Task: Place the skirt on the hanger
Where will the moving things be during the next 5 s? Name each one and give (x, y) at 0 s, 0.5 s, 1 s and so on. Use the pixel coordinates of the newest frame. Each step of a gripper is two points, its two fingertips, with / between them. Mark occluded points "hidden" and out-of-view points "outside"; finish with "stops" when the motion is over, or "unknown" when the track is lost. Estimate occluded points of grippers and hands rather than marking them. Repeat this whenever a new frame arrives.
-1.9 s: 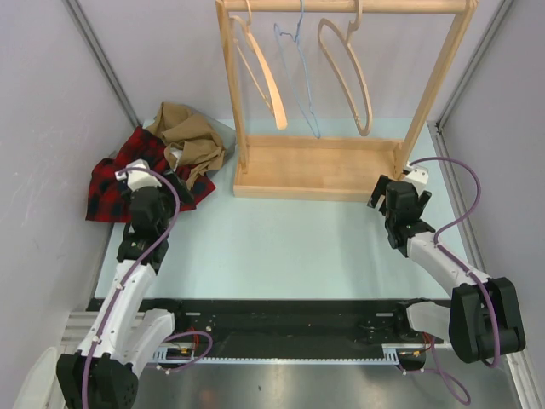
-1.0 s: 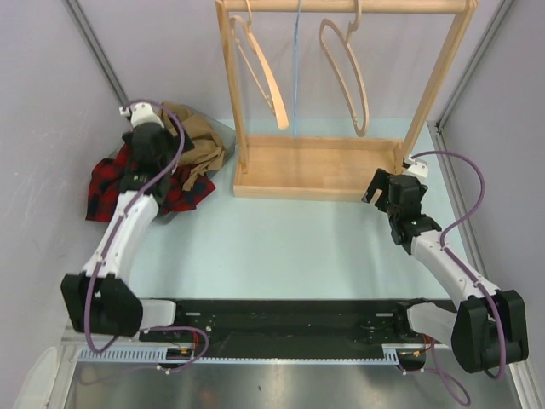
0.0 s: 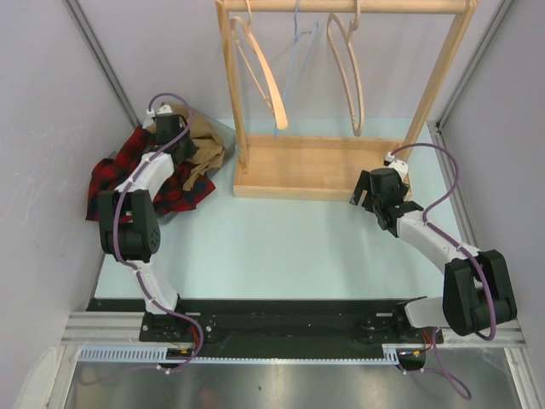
tan skirt with white lining: (187, 141) (188, 147) (187, 152) (187, 160) (227, 205) (256, 238) (261, 238) (258, 236) stops
robot's left gripper: (193, 149)/(193, 149) (182, 125)/(182, 125) (165, 106)/(165, 106) (149, 76)/(149, 76) (244, 161)/(244, 161) (298, 211)/(309, 216) (264, 201)/(290, 214) (241, 245)/(264, 254) (246, 251)/(269, 260) (257, 238)/(257, 238) (260, 223)/(260, 223)
robot's right gripper: (358, 196)/(384, 204) (356, 190)/(383, 198) (362, 181)/(390, 190) (363, 177)/(392, 187) (363, 184)/(392, 194) (359, 198)/(388, 206) (352, 206)/(381, 213) (330, 222)/(358, 225) (327, 236)/(355, 239) (329, 245)/(355, 250) (324, 246)/(345, 251)

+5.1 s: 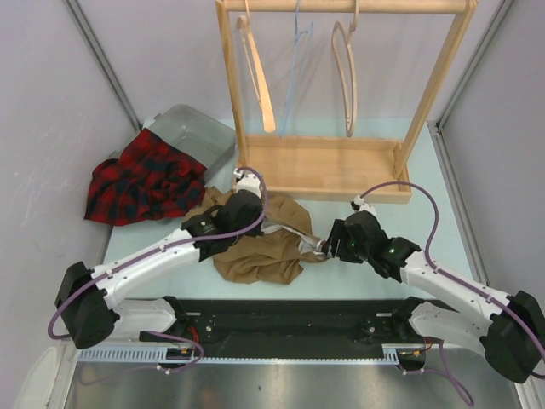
tan skirt with white lining: (258, 236) (261, 238) (276, 226) (273, 242) (272, 250) stops
robot's left gripper: (260, 219)/(260, 219) (259, 212)/(259, 212) (243, 185)/(243, 185) (260, 252)/(260, 252) (273, 225)/(273, 225) (272, 217)/(272, 217) (270, 214)/(274, 214) (254, 213)/(276, 214) (241, 124)/(267, 135) (280, 49)/(309, 54) (281, 61)/(309, 63)
robot's right gripper: (324, 249)/(339, 252) (333, 229)/(333, 229) (343, 179)/(343, 179) (338, 245)/(338, 245) (326, 234)/(341, 234) (336, 219)/(353, 218) (342, 221)/(354, 221) (340, 220)/(353, 219) (338, 216)/(355, 215) stops

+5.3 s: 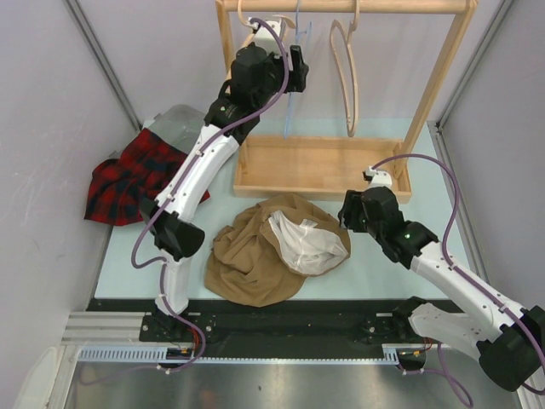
light blue wire hanger: (296, 71) (293, 68) (287, 63) (275, 92) (261, 172) (251, 228) (248, 244) (248, 260) (250, 263) (255, 262) (263, 258)
wooden hanger with crossbar: (254, 61) (246, 61) (244, 64) (244, 67) (252, 69) stops
robot's left gripper: (281, 64)/(306, 67) (287, 63)/(287, 63) (287, 63)/(287, 63) (276, 85)/(276, 85) (256, 178)/(256, 178) (241, 229)/(241, 229) (231, 254)/(231, 254) (237, 262)/(237, 262) (244, 261)/(244, 261) (247, 260)/(247, 260) (258, 257)/(258, 257)
robot's right gripper: (340, 214)/(358, 215) (343, 213)/(360, 214) (345, 208)/(362, 210) (343, 207)/(373, 210) (336, 220)/(355, 217) (325, 243)/(340, 237) (336, 244)/(340, 242) (335, 247)/(340, 245) (331, 241)/(339, 238) (335, 239)/(336, 238) (339, 236)/(340, 236)

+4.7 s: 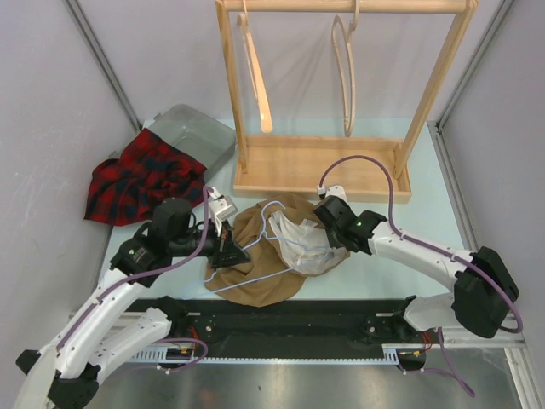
light blue wire hanger: (259, 261) (266, 257) (271, 253) (271, 250) (264, 247) (262, 247) (264, 250) (264, 252) (262, 255) (261, 256) (265, 260)
robot's left gripper: (251, 258)/(251, 258) (263, 257)/(263, 257) (269, 249)/(269, 249) (262, 251)/(262, 251) (256, 245)/(256, 245) (256, 246)/(256, 246) (259, 250)/(259, 250) (255, 252)/(255, 252) (254, 255)/(254, 255) (254, 255)/(254, 255) (259, 259)/(259, 259)
robot's right gripper: (337, 237)/(338, 237) (340, 236)/(341, 236) (340, 236)/(341, 235) (336, 238)/(344, 236) (332, 243)/(339, 241) (341, 255)/(343, 254) (336, 250)/(341, 248) (330, 245)/(337, 243) stops

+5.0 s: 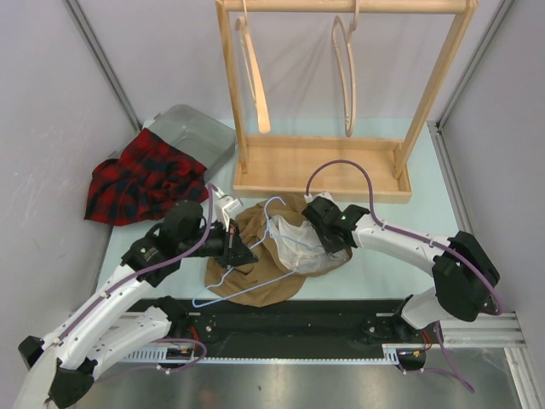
light blue wire hanger: (265, 260) (269, 266) (272, 269) (273, 268) (274, 267) (274, 267) (274, 267) (276, 260) (275, 255) (274, 251) (273, 251)
robot's left gripper: (258, 259)/(258, 259) (264, 268)/(264, 268) (267, 273)/(267, 273) (269, 270)/(269, 270) (271, 270)/(271, 270) (271, 270)/(271, 270) (271, 270)/(271, 270) (271, 263)/(271, 263) (276, 251)/(276, 251) (270, 248)/(270, 248) (268, 248)/(268, 248)
robot's right gripper: (333, 248)/(340, 244) (335, 250)/(338, 248) (339, 241)/(339, 241) (335, 244)/(341, 242) (329, 250)/(334, 247) (330, 252)/(334, 250) (330, 255)/(332, 254) (336, 246)/(336, 246) (340, 247)/(340, 247) (332, 250)/(339, 248) (332, 254)/(336, 253)

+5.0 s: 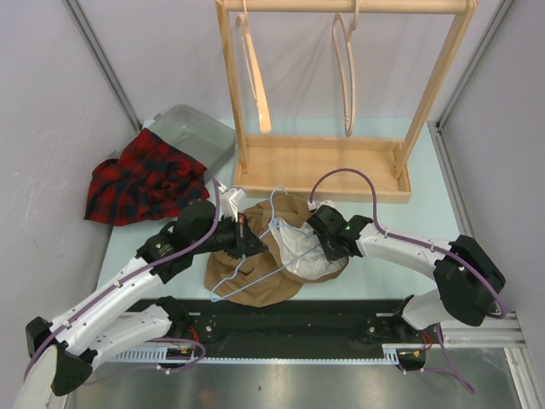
light blue wire hanger: (273, 251) (275, 252) (276, 254) (277, 255) (278, 256) (281, 255) (282, 255) (284, 252) (286, 251) (284, 254) (288, 249)
robot's left gripper: (268, 248)/(268, 248) (270, 253)/(270, 253) (274, 253)/(274, 253) (274, 254)/(274, 254) (276, 256)/(276, 256) (280, 253)/(280, 253) (281, 254)/(281, 254) (284, 251)/(284, 251) stops
robot's right gripper: (332, 254)/(336, 253) (337, 248)/(337, 248) (339, 244)/(339, 244) (338, 245)/(338, 244) (338, 244)/(338, 244) (339, 243)/(339, 243) (339, 242)/(339, 242) (337, 242)/(337, 242) (332, 243)/(332, 243) (335, 238)/(357, 235) (346, 229)/(369, 229)

